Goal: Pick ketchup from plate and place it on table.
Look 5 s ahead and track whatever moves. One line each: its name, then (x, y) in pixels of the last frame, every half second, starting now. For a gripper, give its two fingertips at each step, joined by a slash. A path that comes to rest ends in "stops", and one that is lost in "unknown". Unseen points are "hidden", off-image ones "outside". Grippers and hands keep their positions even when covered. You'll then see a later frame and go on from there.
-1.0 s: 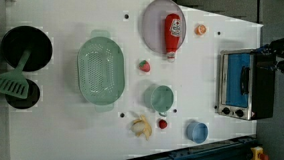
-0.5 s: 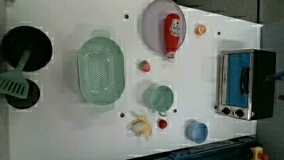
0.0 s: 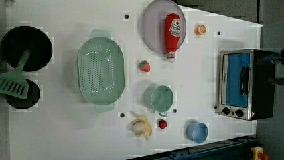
red ketchup bottle: (172, 36) (172, 36) (172, 36) (172, 36) (172, 36) (171, 36) (171, 36) (173, 35) (201, 34) (234, 38) (228, 61)
black robot gripper: (260, 61)/(268, 80) (211, 60)/(226, 72) (193, 53)/(208, 59) (180, 48)/(195, 53) (170, 43)/(184, 47) (164, 37)/(179, 40) (166, 36)/(174, 38) (168, 35)/(176, 37) (194, 33)/(202, 35) (227, 34)/(235, 37) (222, 57)/(229, 60)

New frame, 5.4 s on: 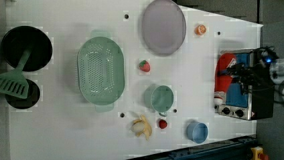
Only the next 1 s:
red ketchup bottle: (224, 78) (206, 85) (188, 88)
black robot gripper: (218, 73)/(225, 77) (200, 82)/(207, 84) (188, 84)/(199, 90)

